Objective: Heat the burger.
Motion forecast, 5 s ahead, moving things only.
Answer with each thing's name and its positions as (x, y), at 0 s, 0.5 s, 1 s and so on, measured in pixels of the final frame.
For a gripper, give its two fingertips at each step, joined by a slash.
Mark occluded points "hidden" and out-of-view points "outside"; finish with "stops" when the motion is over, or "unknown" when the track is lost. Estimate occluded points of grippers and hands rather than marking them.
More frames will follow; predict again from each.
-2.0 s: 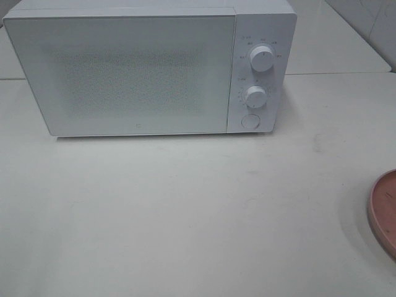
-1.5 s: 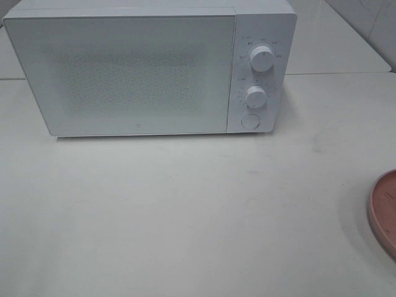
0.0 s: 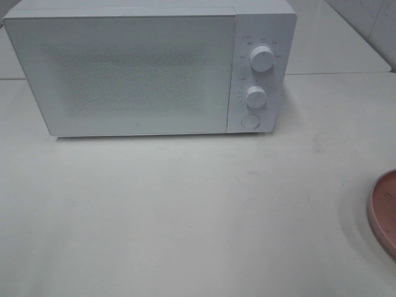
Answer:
black robot gripper: outside outside outside (329, 50)/(332, 48) (291, 79)/(295, 77) (270, 104)/(273, 103) (270, 113)/(273, 113) (273, 124)/(275, 124) (278, 138)/(279, 141) (279, 145)/(279, 148) (270, 144)/(270, 148)

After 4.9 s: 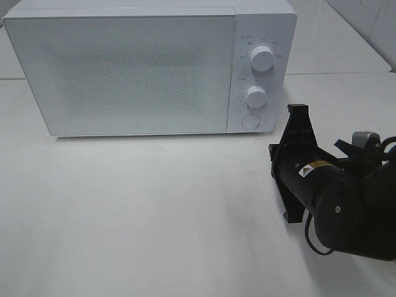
white microwave door: (128, 74) (128, 74) (128, 74) (128, 74) (123, 81) (109, 99) (95, 116) (83, 130) (74, 136) (64, 143) (61, 145)
black robot gripper: (272, 147)/(272, 150) (263, 134)/(263, 137) (258, 127)/(258, 130) (252, 121)/(252, 124) (248, 119)/(248, 122) (248, 119)/(248, 122) (247, 118)/(247, 122) (247, 120)/(247, 123) (248, 123)/(248, 126) (250, 126)/(250, 130) (245, 140)/(244, 143)

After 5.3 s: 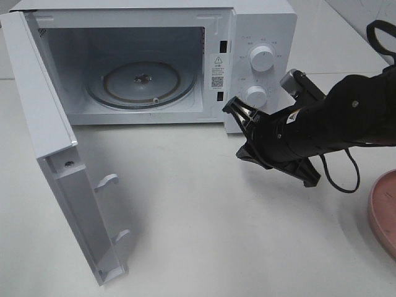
black robot gripper: (239, 152)/(238, 155) (257, 182)/(255, 182) (302, 209)/(297, 208) (355, 211)/(344, 217) (377, 211)/(355, 230) (377, 216)/(346, 240) (382, 219)/(354, 243) (390, 221)/(374, 241) (395, 219)/(392, 237) (395, 206)/(395, 225) (395, 193)/(395, 211)

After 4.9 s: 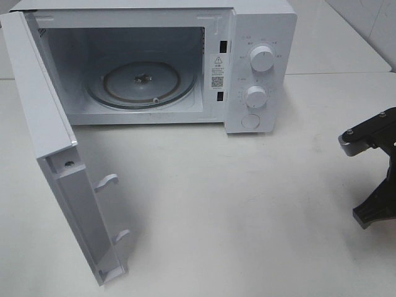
pink plate: hidden (394, 171) (384, 162) (352, 163) (315, 160) (284, 157) (253, 152) (246, 147) (225, 140) (193, 127) (173, 112)
burger: hidden hidden (388, 130) (349, 126) (302, 125) (260, 129) (223, 131) (216, 126) (197, 120) (169, 110) (151, 95)
black robot gripper: (395, 195)/(395, 213) (395, 185)/(395, 201) (388, 180)/(384, 195) (360, 176)/(357, 190) (333, 173)/(332, 185) (309, 170)/(308, 182) (286, 166)/(286, 178) (281, 160)/(281, 173) (260, 151)/(260, 163) (224, 136)/(224, 147) (200, 121)/(200, 131)

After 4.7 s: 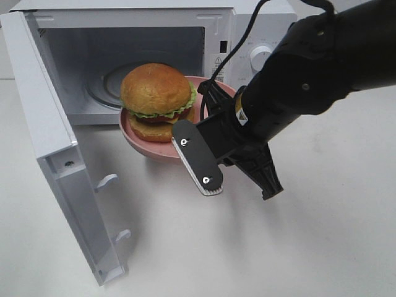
pink plate: (180, 119) (167, 107) (155, 96) (142, 84) (144, 83) stops
burger: (158, 103) (147, 90) (135, 77) (124, 64) (125, 64) (126, 65) stops
black robot gripper: (209, 127)/(209, 138) (193, 116)/(193, 126) (178, 105)/(178, 114) (162, 94)/(162, 103) (162, 93)/(162, 102) (162, 92)/(162, 101) (163, 91)/(164, 103) (167, 87)/(171, 114) (179, 81)/(188, 141) (203, 79)/(211, 149) (241, 90)/(241, 159)

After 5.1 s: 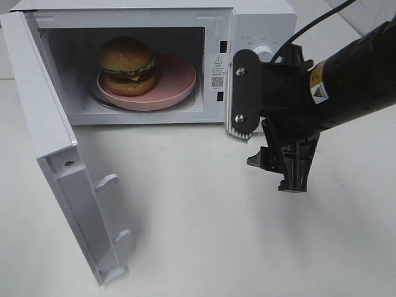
black robot gripper: (249, 93)/(247, 161) (334, 105)/(303, 166) outside outside outside outside outside outside outside outside outside

